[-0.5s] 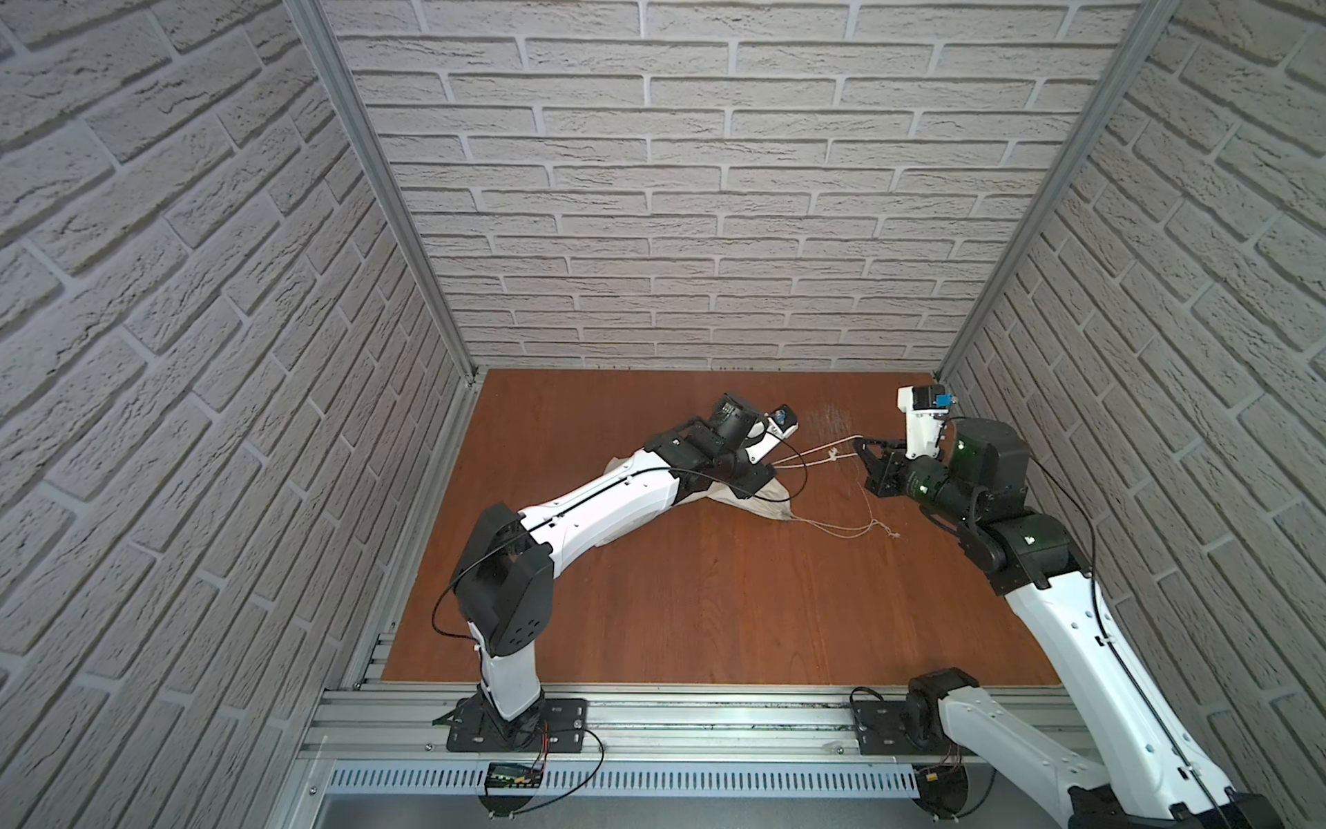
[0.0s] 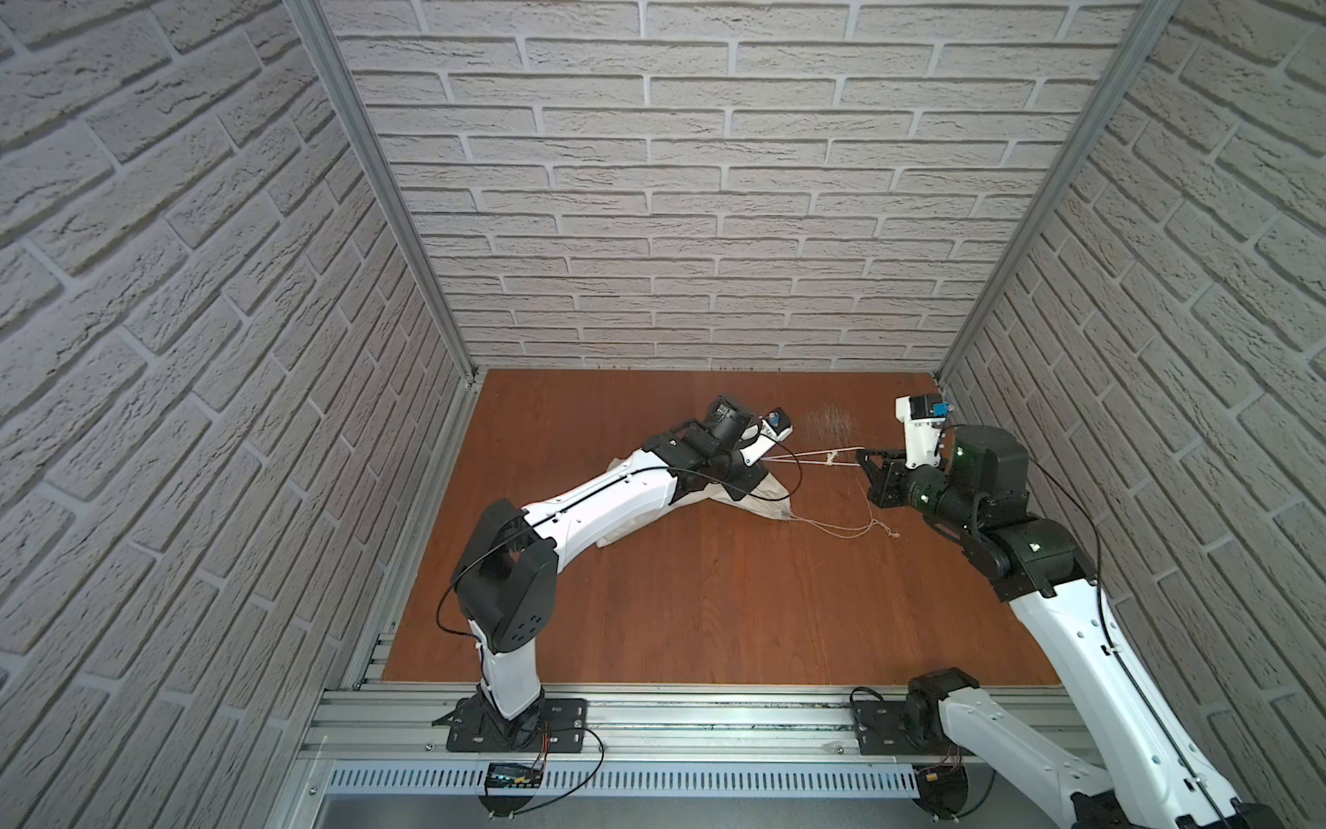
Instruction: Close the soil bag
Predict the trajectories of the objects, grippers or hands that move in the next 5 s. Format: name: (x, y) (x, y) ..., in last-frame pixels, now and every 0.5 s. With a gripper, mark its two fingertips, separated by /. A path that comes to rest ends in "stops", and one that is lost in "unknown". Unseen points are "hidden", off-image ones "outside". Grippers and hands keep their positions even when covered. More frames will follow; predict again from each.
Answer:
robot's left gripper: (758, 462)/(759, 464) (744, 462)/(747, 465) (731, 462)/(738, 466) (685, 429)/(690, 431) (678, 446)/(688, 448) (643, 467)/(656, 470) (604, 475)/(641, 485) (621, 460)/(670, 479) (515, 482)/(564, 463) (495, 486)/(545, 466) (513, 481)/(563, 467)
robot's right gripper: (859, 453)/(860, 453) (855, 469)/(856, 468) (854, 471)/(855, 471) (828, 453)/(828, 453) (818, 461)/(818, 461) (868, 475)/(869, 475) (869, 495)/(870, 495) (897, 532)/(898, 532) (910, 511)/(953, 537) (875, 448)/(922, 463) (840, 485)/(886, 497)

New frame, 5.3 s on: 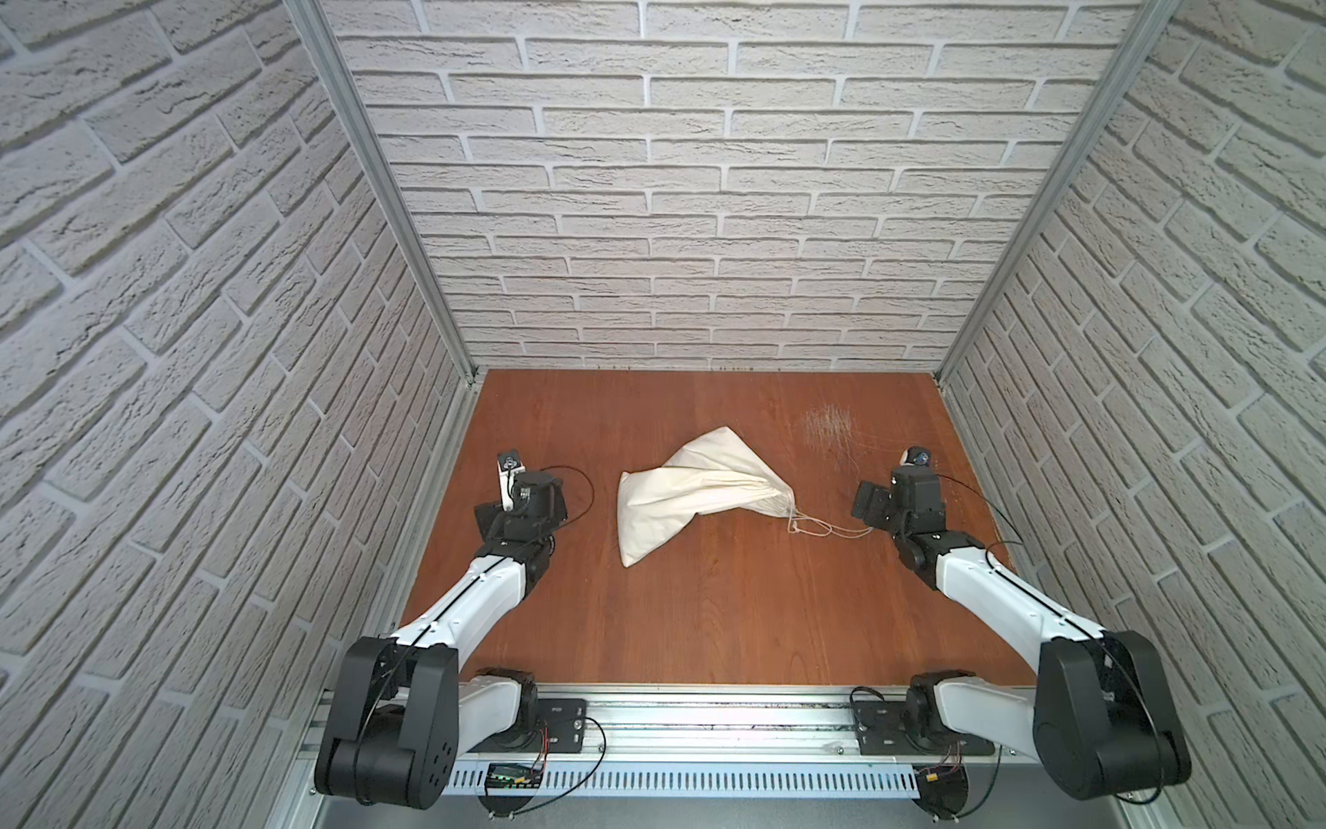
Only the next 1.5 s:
robot's left gripper: (493, 505)/(543, 488) (516, 494)/(566, 489) (508, 482)/(555, 476) (514, 483)/(561, 478)
robot's right gripper: (863, 489)/(912, 503) (859, 495)/(910, 502) (858, 472)/(906, 477) (853, 477)/(899, 480)

